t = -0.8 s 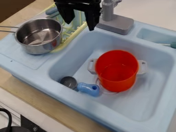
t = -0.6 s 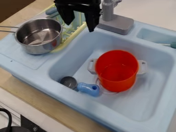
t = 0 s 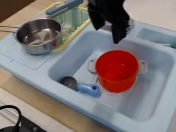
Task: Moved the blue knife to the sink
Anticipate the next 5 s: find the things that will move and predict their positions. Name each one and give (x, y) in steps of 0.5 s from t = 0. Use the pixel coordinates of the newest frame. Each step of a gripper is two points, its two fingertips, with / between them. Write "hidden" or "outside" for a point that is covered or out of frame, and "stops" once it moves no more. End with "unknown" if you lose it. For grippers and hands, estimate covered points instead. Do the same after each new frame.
knife with blue handle and white blade: (172, 45) (172, 45) (172, 45) hidden hidden hidden (172, 45) (172, 45) (173, 45) (175, 42) (175, 38)
black robot gripper: (98, 29)/(116, 43) (133, 30)/(147, 49) (151, 29)/(159, 50) (161, 32)/(165, 50) (165, 36)/(167, 51) (167, 39)/(168, 53) (170, 38)/(172, 51) (173, 41)/(175, 53) (175, 44)/(175, 55) (175, 43)/(175, 53) outside

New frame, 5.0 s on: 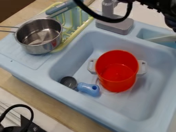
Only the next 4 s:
knife with blue handle and white blade: (175, 38) (173, 38) (164, 31) (154, 24) (149, 19) (146, 21) (139, 36) (128, 48) (118, 60)
red pot with grey handles: (117, 71) (117, 71) (117, 71) (117, 71) (117, 71) (117, 71) (117, 71) (115, 71) (104, 72)
black robot gripper: outside outside outside (156, 42)/(152, 44) (154, 37)/(150, 39) (155, 38)/(150, 41) (153, 51)/(148, 55) (144, 59)/(141, 62) (136, 64)/(133, 67)

